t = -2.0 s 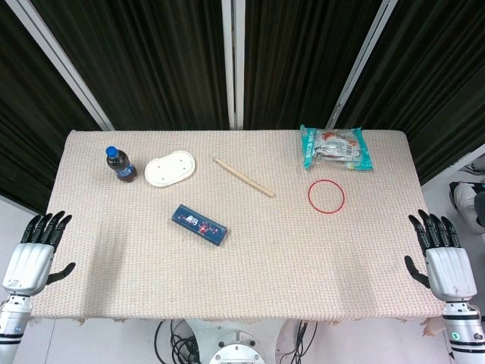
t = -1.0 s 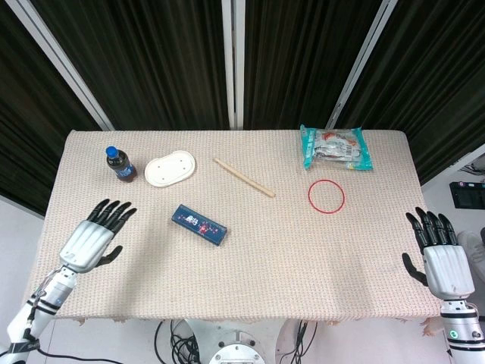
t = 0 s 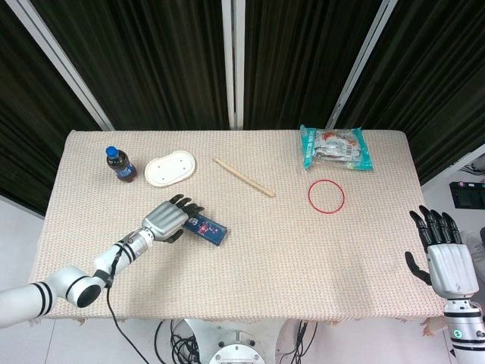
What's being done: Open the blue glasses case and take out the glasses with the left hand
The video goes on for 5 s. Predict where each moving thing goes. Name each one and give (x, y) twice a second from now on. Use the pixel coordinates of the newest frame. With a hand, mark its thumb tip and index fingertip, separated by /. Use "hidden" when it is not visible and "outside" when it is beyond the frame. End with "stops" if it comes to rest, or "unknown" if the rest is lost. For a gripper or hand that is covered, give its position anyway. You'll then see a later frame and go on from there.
left robot hand: (182, 231)/(204, 209) (171, 231)/(191, 209) (162, 234)/(181, 207) (176, 242)/(196, 209) (179, 238)/(199, 210) (181, 237)/(200, 211) (182, 237)/(199, 212) (180, 236)/(196, 213) stops

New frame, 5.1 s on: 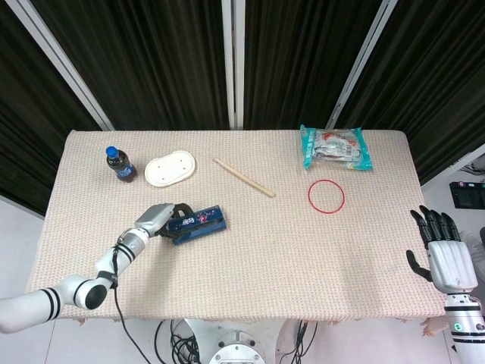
blue glasses case: (196, 224) (194, 221) (192, 217) (191, 213) (191, 213) (191, 213) (191, 213) (191, 213) (190, 220) (189, 237) (189, 243)
thin-framed glasses: hidden (198, 224) (198, 224) (198, 224) (198, 224) (198, 224) (198, 224) (198, 224) (199, 228) (201, 238) (202, 243)
left robot hand: (179, 234)/(192, 213) (175, 231)/(189, 210) (180, 219)/(185, 195) (180, 215)/(185, 186) (174, 228)/(183, 197) (162, 244)/(174, 215) (162, 247)/(176, 220) (168, 246)/(182, 220) (177, 254)/(193, 229) (191, 272)/(210, 248) (202, 255)/(223, 227)
right robot hand: (408, 251)/(411, 211) (408, 250)/(411, 211) (408, 251)/(411, 211) (409, 251)/(411, 211) (413, 249)/(416, 210) (418, 248)/(423, 207) stops

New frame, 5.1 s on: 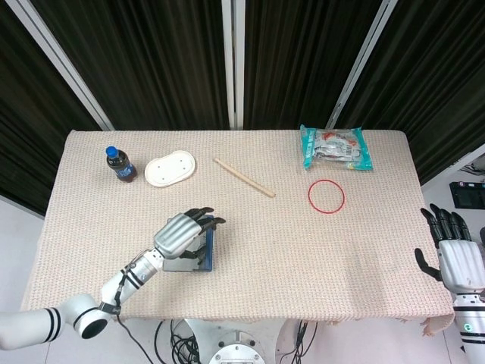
blue glasses case: (189, 244) (189, 245) (185, 247) (177, 251) (177, 253) (177, 254) (177, 254) (177, 254) (176, 254) (177, 253) (181, 245)
thin-framed glasses: (202, 243) (202, 243) (197, 242) (182, 237) (177, 239) (175, 240) (175, 240) (175, 240) (175, 240) (176, 239) (180, 232)
left robot hand: (205, 250)/(225, 221) (214, 248)/(235, 226) (200, 238)/(219, 215) (172, 228)/(189, 204) (161, 232)/(178, 207) (164, 234)/(181, 211) (173, 236)/(187, 218) (178, 238)/(186, 226) (177, 238)/(183, 228) (179, 236)/(185, 227) (182, 229)/(188, 220)
right robot hand: (418, 249)/(422, 209) (416, 248)/(420, 208) (416, 248)/(421, 208) (414, 248)/(418, 209) (409, 247)/(413, 208) (409, 244)/(412, 205) (413, 242)/(417, 202) stops

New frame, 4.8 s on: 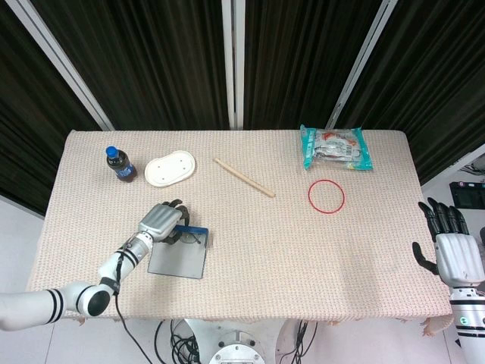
blue glasses case: (179, 249) (183, 237) (182, 234) (181, 234) stops
thin-framed glasses: (178, 236) (182, 225) (179, 237) (173, 253) stops
left robot hand: (181, 233)/(186, 224) (184, 222)/(189, 212) (184, 219)/(189, 210) (183, 218)/(188, 210) (183, 223)/(196, 188) (166, 245)/(178, 218) (167, 257)/(180, 232) (170, 259)/(180, 238) (172, 256)/(176, 246) (169, 256)/(171, 250) (168, 254)/(169, 250)

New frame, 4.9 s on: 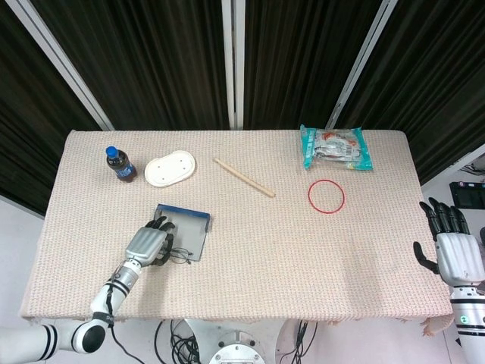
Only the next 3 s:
thin-framed glasses: (170, 254) (170, 250) (171, 251) (187, 258) (226, 269) (241, 271) (242, 268)
left robot hand: (168, 255)/(169, 250) (168, 253)/(169, 247) (170, 253)/(171, 247) (185, 259)/(186, 253) (222, 270)/(225, 263) (238, 271)/(246, 259) (236, 267)/(258, 238)
right robot hand: (416, 243)/(421, 202) (415, 242)/(420, 202) (416, 242)/(421, 202) (417, 243)/(422, 202) (422, 243)/(429, 203) (428, 243)/(437, 203) (426, 243)/(433, 202)

